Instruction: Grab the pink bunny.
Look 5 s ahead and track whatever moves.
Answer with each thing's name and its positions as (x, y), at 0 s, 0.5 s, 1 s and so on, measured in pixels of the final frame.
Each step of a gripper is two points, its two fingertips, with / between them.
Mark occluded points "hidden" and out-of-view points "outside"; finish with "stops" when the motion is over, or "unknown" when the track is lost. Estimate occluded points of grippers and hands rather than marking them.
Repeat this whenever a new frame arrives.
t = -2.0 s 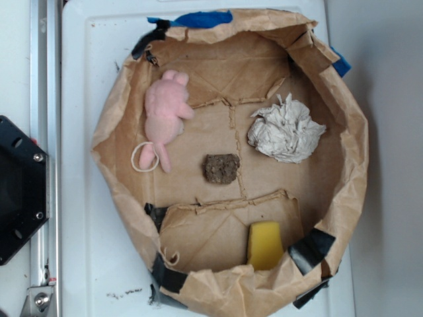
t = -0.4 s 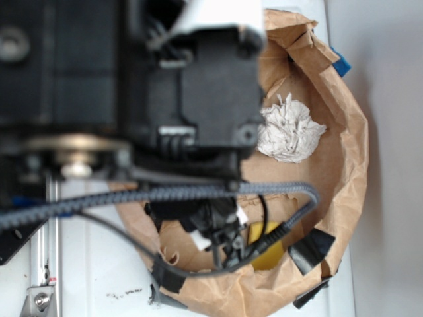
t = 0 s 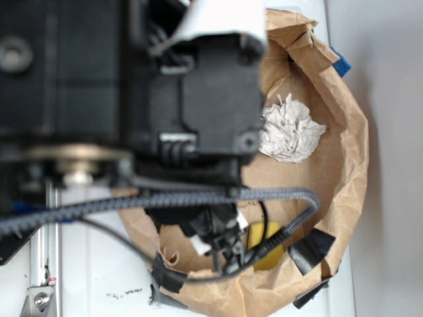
robot's right gripper: (163, 129)/(215, 209) (193, 109)/(254, 166) (203, 106)/(262, 163) (204, 106)/(263, 163) (201, 117)/(249, 166) (150, 160)/(202, 204) (144, 148)/(194, 192) (143, 125)/(195, 166) (161, 111)/(214, 149) (161, 109)/(214, 145) (169, 99)/(219, 136)

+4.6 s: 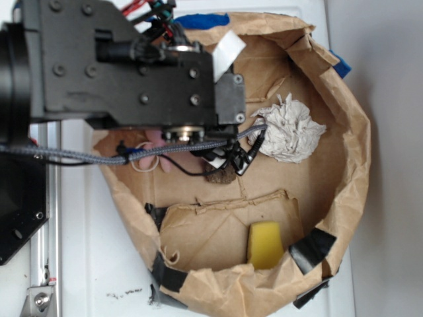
pink plush bunny: (166, 116) (166, 116) (166, 116) (166, 116) (166, 116) (171, 112) (174, 111) (174, 110) (180, 111) (175, 115) (167, 120)
robot's right gripper: (161, 109)/(214, 145) (171, 92)/(220, 127) (165, 94)/(213, 131) (153, 92)/(201, 131) (158, 89)/(206, 127) (175, 98)/(220, 135) (186, 106)/(219, 134) (189, 112)/(211, 130) (206, 114)/(219, 125) (219, 115)/(231, 127) (248, 111)/(259, 125)

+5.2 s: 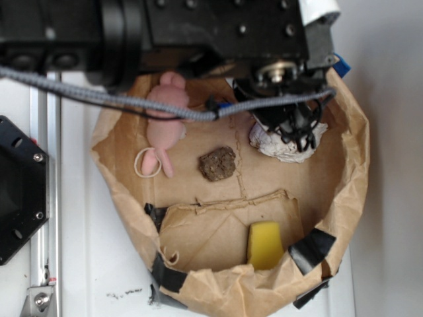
robot's right gripper: (258, 105)/(269, 120) (252, 95)/(270, 117) (218, 94)/(252, 140) (203, 96)/(234, 151) (186, 97)/(220, 150) (146, 114)/(196, 156) (138, 130)/(194, 160) (128, 135)/(187, 156) (128, 129)/(188, 145) (138, 120)/(199, 133) (141, 116)/(202, 128)

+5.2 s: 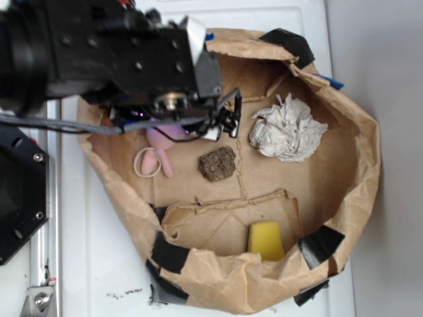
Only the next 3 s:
pink plush bunny: (167, 120) (170, 120) (186, 122) (199, 116) (233, 104) (272, 107) (270, 108)
brown rock: (217, 164) (222, 165) (233, 162) (241, 163) (267, 161) stops
crumpled white paper: (286, 130) (286, 130) (286, 130) (287, 129) (293, 124) stops
robot's right gripper: (141, 119)/(201, 132) (148, 131)/(204, 143) (168, 133)/(208, 143) (180, 127)/(216, 141) (213, 103)/(241, 135) (261, 94)/(273, 140) (265, 104)/(271, 155)

